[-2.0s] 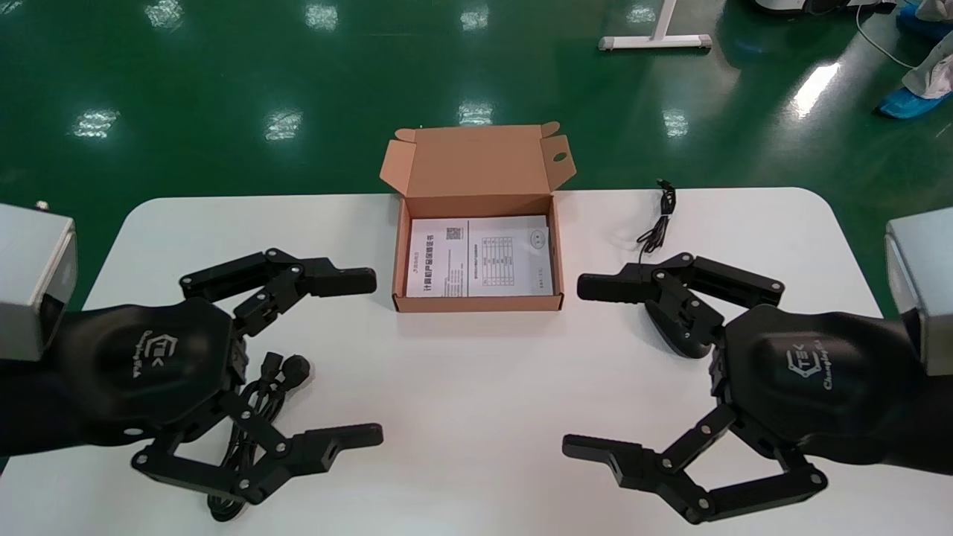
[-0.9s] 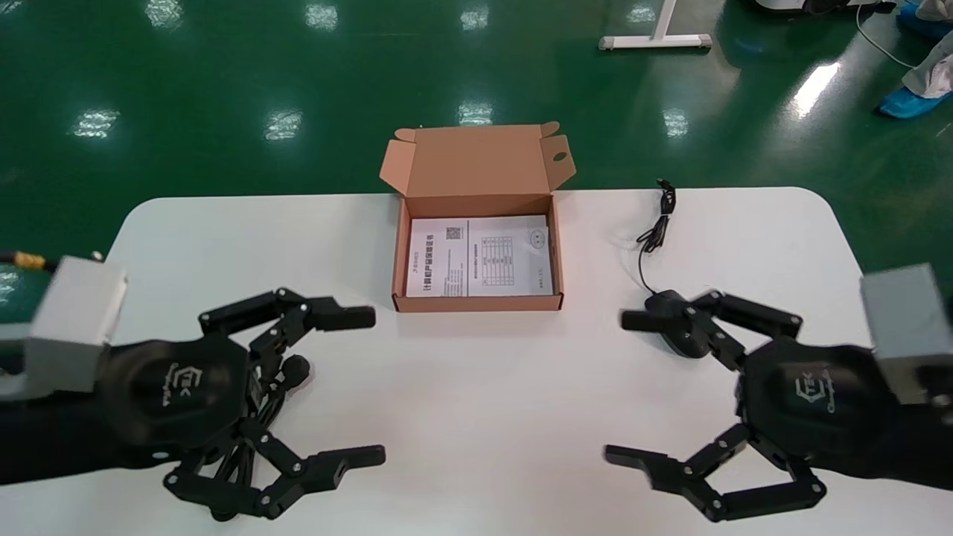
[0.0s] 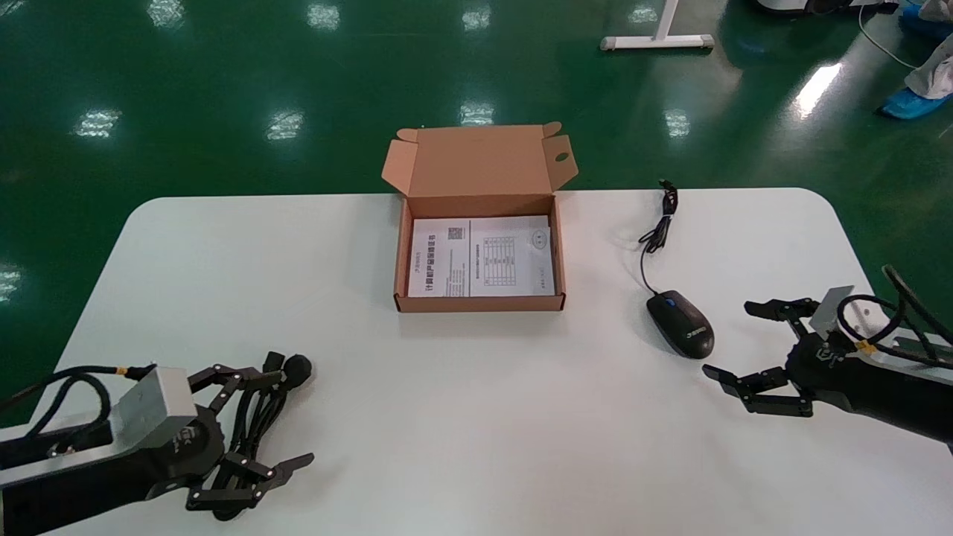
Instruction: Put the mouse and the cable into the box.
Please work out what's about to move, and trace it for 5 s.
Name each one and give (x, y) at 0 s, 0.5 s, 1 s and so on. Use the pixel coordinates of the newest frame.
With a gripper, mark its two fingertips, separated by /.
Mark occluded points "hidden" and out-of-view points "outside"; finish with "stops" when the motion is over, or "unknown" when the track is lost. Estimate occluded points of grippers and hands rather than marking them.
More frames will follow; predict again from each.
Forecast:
black wired mouse: (679, 323) (679, 323) (679, 323) (679, 322) (680, 318) (682, 313) (683, 308) (685, 228) (687, 129) (643, 51) (579, 127)
bundled black power cable: (256, 429) (256, 429) (253, 429) (252, 429) (253, 428) (254, 428) (256, 427) (260, 364) (266, 285) (289, 219) (280, 153)
robot's left gripper: (303, 452)/(282, 384) (264, 462)/(239, 402) (255, 476)/(228, 419) (250, 482)/(220, 427) (255, 486)/(223, 432) (255, 484)/(225, 433) (255, 475)/(232, 437) (247, 410)/(236, 397) (247, 305)/(242, 299) (273, 232)/(268, 227) (282, 163)/(277, 157)
robot's right gripper: (709, 352)/(743, 304) (681, 348)/(714, 304) (675, 346)/(708, 305) (665, 344)/(699, 305) (672, 337)/(708, 300) (672, 335)/(706, 301) (674, 329)/(698, 304) (689, 271)/(711, 252) (683, 153)/(709, 131) (632, 83)/(658, 53) (572, 152)/(592, 120)

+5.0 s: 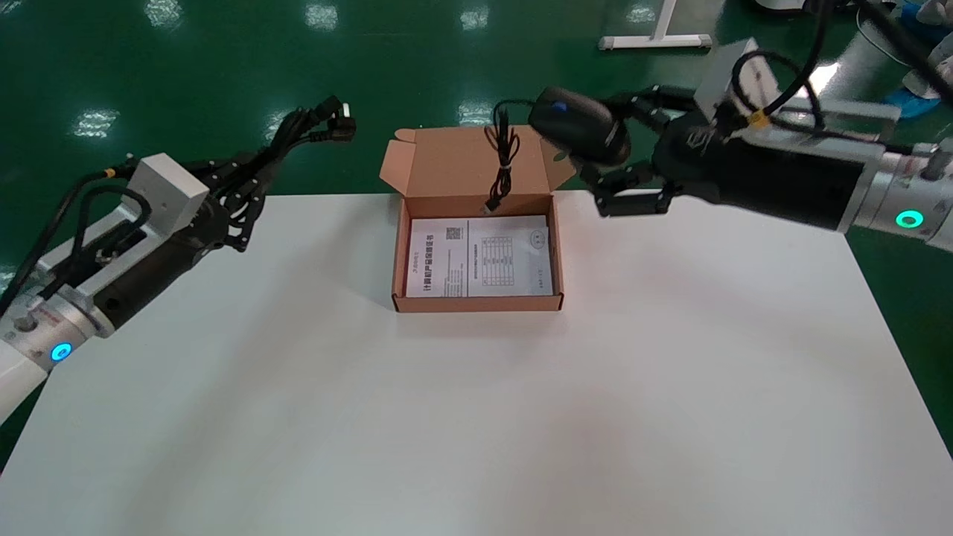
black wired mouse: (579, 127) (536, 243) (520, 256) (530, 248) stops
bundled black power cable: (280, 153) (345, 128) (366, 153) (382, 163) (416, 170) (448, 189) (479, 207) (478, 216) (476, 226) stops
robot's left gripper: (282, 163)/(277, 157) (334, 137)/(329, 131) (353, 160)/(349, 154) (377, 171)/(374, 165) (426, 177)/(423, 171) (444, 185)/(441, 179) (470, 210)/(468, 205) (473, 227)/(470, 221) (487, 189)/(478, 176) (476, 121)/(443, 91) (434, 123)/(387, 71)
robot's right gripper: (572, 152)/(592, 120) (532, 243)/(547, 214) (520, 257)/(534, 231) (525, 255)/(540, 230) (526, 257)/(546, 224) (562, 223)/(592, 177) (578, 211)/(613, 161) (580, 210)/(614, 160) (614, 178)/(656, 130) (679, 120)/(735, 82) (690, 101)/(746, 57)

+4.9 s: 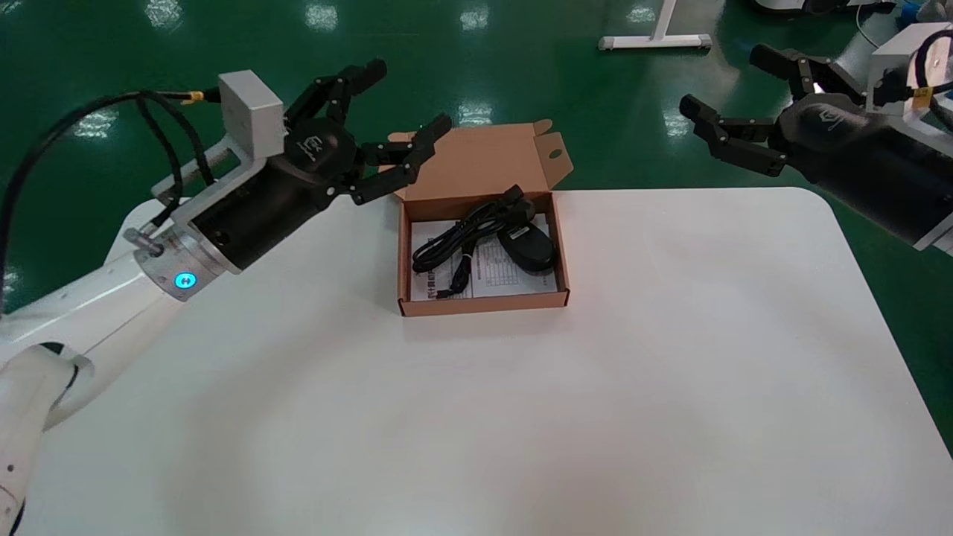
robot's left gripper: (441, 119)/(396, 71) (411, 160)/(366, 90) (391, 270)/(364, 175) (368, 427)/(366, 302) (365, 445)/(365, 317) (366, 437)/(365, 311) stops
robot's right gripper: (691, 102)/(748, 59) (675, 120)/(726, 65) (633, 210)/(669, 133) (590, 391)/(602, 275) (585, 434)/(592, 307) (587, 416)/(596, 294) (588, 411)/(597, 290) stops

